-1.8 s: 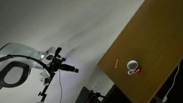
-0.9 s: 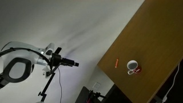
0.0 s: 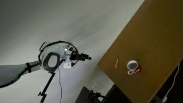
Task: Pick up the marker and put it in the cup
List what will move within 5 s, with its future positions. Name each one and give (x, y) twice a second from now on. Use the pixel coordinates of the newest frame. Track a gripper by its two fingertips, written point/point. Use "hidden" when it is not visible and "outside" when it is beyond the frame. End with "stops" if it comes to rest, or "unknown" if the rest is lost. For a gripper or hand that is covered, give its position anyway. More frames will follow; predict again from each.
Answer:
gripper: (91, 58)/(85, 60) (97, 60)/(91, 62) (99, 60)/(93, 62) (102, 63)/(96, 64) (107, 63)/(100, 63) (111, 63)/(105, 63) (115, 61)/(108, 62) (117, 61)/(111, 62) (120, 62)/(113, 63) (120, 61)/(114, 62) (119, 62)/(116, 62)

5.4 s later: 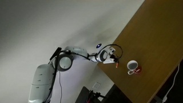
orange marker: (117, 63) (116, 60) (113, 53) (111, 51) (112, 51) (116, 49) (119, 48) (121, 47) (122, 45) (124, 45) (127, 47)
gripper: (118, 62)/(117, 62) (117, 59)/(116, 59) (114, 52)/(112, 52) (112, 50)/(111, 50) (113, 51)/(112, 51) (118, 48)/(117, 48) (120, 47)/(119, 47) (122, 45)/(122, 44) (123, 45)/(122, 44) (125, 45)/(125, 44) (128, 47)/(129, 46)

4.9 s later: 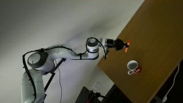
orange marker: (128, 46) (127, 48) (127, 50) (127, 53) (127, 56) (128, 58) (130, 60) (133, 63) (134, 69) stops
gripper: (128, 46)/(128, 45) (127, 49)/(127, 48) (128, 50)/(128, 48) (127, 53)/(127, 52) (126, 56)/(127, 55) (128, 59)/(129, 57) (131, 61)/(131, 59) (133, 62)/(134, 61) (131, 63)/(133, 56) (126, 58)/(129, 50) (119, 59)/(123, 50)

